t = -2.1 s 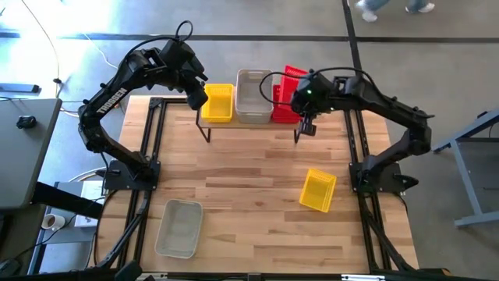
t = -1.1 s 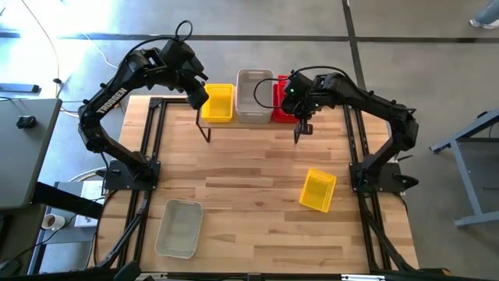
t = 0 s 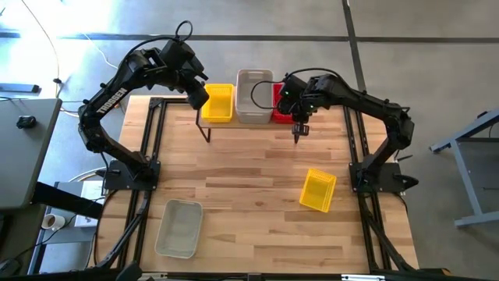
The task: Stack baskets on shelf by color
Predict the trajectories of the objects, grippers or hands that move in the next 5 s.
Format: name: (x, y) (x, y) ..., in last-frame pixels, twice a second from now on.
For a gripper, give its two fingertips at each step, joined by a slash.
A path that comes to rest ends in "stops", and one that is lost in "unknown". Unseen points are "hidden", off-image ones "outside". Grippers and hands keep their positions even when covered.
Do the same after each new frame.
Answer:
robot's left gripper: (200, 85)/(204, 90) (201, 87)/(205, 92) (198, 108)/(201, 114) (197, 134)/(197, 141) (190, 165)/(188, 173) (176, 192)/(173, 203) (171, 224)/(169, 234) (167, 239)/(166, 249) (171, 252)/(169, 263) (173, 250)/(172, 260) (176, 258)/(176, 260)
robot's right gripper: (294, 118)/(294, 113) (296, 120)/(298, 115) (295, 128)/(298, 122) (291, 142)/(295, 137) (291, 151)/(294, 146) (291, 156)/(294, 151) stops

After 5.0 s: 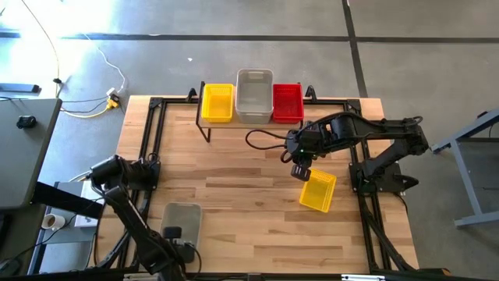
gray plastic basket: (181, 231) (194, 232) (209, 210) (223, 169) (236, 117) (239, 77) (244, 66) (248, 66) (250, 73) (251, 80) (252, 83)
robot's left gripper: (176, 258)/(176, 260) (189, 266)/(189, 266) (203, 242)/(203, 242) (222, 199)/(222, 200) (235, 151)/(235, 151) (244, 99)/(244, 99) (245, 91)/(245, 91) (246, 97)/(246, 97) (249, 102)/(249, 102) (248, 107)/(248, 107) (249, 107)/(249, 107)
robot's right gripper: (292, 158)/(294, 153) (292, 159)/(294, 153) (293, 165)/(294, 158) (292, 164)/(294, 158) (291, 160)/(294, 155) (290, 153)/(294, 148) (290, 148)/(294, 144) stops

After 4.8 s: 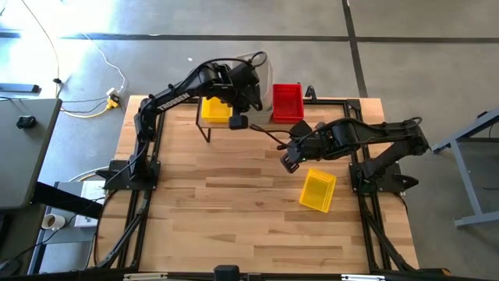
robot's left gripper: (249, 108)/(249, 108) (249, 106)/(249, 107) (249, 102)/(249, 106) (248, 99)/(249, 107) (247, 99)/(247, 107) (236, 85)/(237, 94) (213, 78)/(217, 86) (206, 82)/(210, 89) stops
robot's right gripper: (290, 148)/(294, 144) (290, 148)/(294, 144) (290, 149)/(294, 145) (290, 149)/(294, 145) (289, 143)/(294, 139) (274, 130)/(278, 125) (261, 105)/(263, 98) (258, 87)/(259, 80) (258, 100)/(257, 94) (257, 109)/(256, 103) (259, 107)/(258, 102)

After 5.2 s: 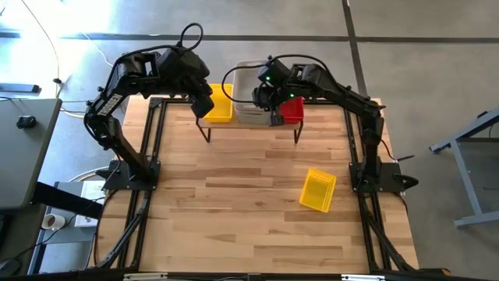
robot's left gripper: (206, 83)/(211, 90) (206, 82)/(211, 90) (206, 82)/(211, 90) (213, 99)/(217, 107) (219, 127)/(221, 135) (221, 146)/(223, 154) (223, 159)/(225, 166) stops
robot's right gripper: (260, 105)/(259, 103) (260, 103)/(260, 103) (263, 105)/(263, 99) (278, 117)/(279, 110) (292, 141)/(294, 135) (304, 175)/(306, 170) (322, 197)/(324, 191) (337, 203)/(334, 197) (334, 196)/(332, 190) (336, 195)/(336, 189) (332, 190)/(338, 188)

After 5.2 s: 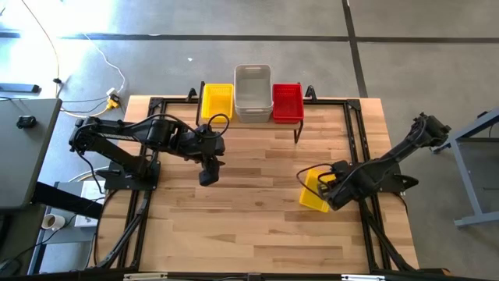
yellow plastic basket: (317, 190) (317, 190) (295, 182) (273, 174) (250, 166) (242, 165) (234, 165) (232, 163) (229, 161) (228, 159) (227, 163)
robot's left gripper: (223, 156)/(225, 164) (224, 156)/(225, 164) (224, 156)/(225, 164) (229, 165)/(229, 174) (230, 179)/(229, 188) (232, 185)/(231, 194) (228, 183)/(227, 192) (230, 183)/(229, 192) (227, 177)/(227, 185) (224, 180)/(224, 181) (223, 183)/(223, 183)
robot's right gripper: (331, 189)/(337, 187) (327, 193)/(333, 193) (318, 189)/(318, 189) (290, 177)/(290, 177) (262, 162)/(262, 162) (250, 160)/(250, 160) (246, 160)/(246, 160) (245, 154)/(245, 154) (242, 159)/(242, 159) stops

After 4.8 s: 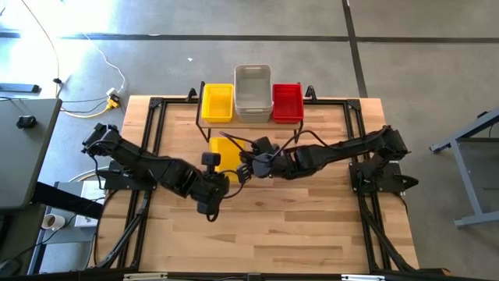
yellow plastic basket: (228, 158) (227, 170) (223, 162) (210, 125) (207, 102) (212, 96) (218, 97) stops
robot's left gripper: (224, 182)/(224, 182) (220, 184)/(220, 184) (214, 174)/(214, 174) (201, 142)/(201, 142) (196, 118)/(196, 118) (205, 112)/(205, 112) (209, 109)/(209, 109) (209, 107)/(209, 107) (210, 107)/(210, 108) (211, 103)/(211, 110) (202, 119)/(203, 126)
robot's right gripper: (241, 158)/(242, 158) (241, 154)/(247, 150) (252, 144)/(257, 139) (271, 125)/(278, 120) (276, 119)/(282, 114) (280, 110)/(287, 104) (296, 95)/(303, 90) (297, 95)/(303, 90) (297, 95)/(303, 90) (297, 95)/(303, 90) (311, 98)/(317, 92)

